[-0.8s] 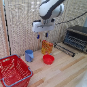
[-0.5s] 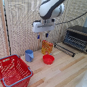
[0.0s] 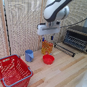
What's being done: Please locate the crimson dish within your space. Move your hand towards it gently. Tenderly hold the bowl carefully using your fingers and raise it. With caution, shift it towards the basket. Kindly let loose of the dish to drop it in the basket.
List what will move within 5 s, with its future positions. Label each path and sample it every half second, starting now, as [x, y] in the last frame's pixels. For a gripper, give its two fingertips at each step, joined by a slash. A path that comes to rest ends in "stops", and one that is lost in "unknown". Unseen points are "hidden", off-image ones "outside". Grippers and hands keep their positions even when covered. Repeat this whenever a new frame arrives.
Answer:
red bowl: [49, 59] [49, 59] [49, 59] [49, 59] [49, 59] [49, 59] [49, 60] [49, 59] [49, 55] [49, 51] [42, 46]
gripper: [51, 39]/[44, 40] [57, 42]/[50, 43] [61, 47]/[53, 48] [59, 53]/[52, 54] [59, 57]/[52, 58] [59, 59]/[52, 60] [56, 60]/[54, 61] [55, 59]/[55, 59] [55, 54]/[55, 54] [54, 51]/[54, 51] [49, 46]/[48, 46]

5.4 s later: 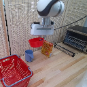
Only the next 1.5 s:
red bowl: [36, 42] [28, 41] [20, 43] [12, 54]
gripper: [42, 42]/[42, 42] [34, 40]/[34, 40] [28, 43]/[28, 43] [19, 53]/[19, 53]

